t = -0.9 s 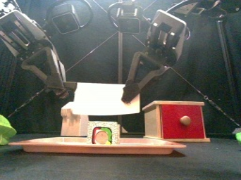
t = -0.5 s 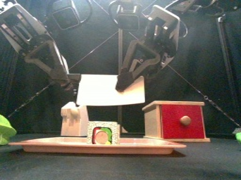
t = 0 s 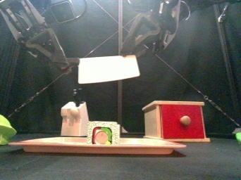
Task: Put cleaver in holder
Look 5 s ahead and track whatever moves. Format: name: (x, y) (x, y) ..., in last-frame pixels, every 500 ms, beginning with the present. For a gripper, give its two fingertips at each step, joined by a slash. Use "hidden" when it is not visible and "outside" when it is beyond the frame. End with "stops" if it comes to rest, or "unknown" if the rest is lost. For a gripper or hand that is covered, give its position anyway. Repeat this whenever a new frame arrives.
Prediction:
white-bladed cleaver: (104, 69) (85, 60) (61, 60) (54, 66) (59, 79) (59, 84) (58, 88) (60, 92) (61, 95) (63, 98) (65, 102)
left gripper: (67, 68)/(70, 68) (55, 54)/(58, 53) (40, 46)/(45, 45) (40, 50)/(45, 49) (50, 67)/(54, 66) (50, 72)/(55, 71) (51, 76)/(56, 75) (52, 79)/(57, 78) (55, 81)/(59, 80) (57, 85)/(62, 84) (60, 89)/(64, 88)
right gripper: (123, 56)/(127, 57) (139, 54)/(142, 56) (148, 56)/(151, 58) (147, 61)/(150, 64) (145, 64)/(149, 66) stops

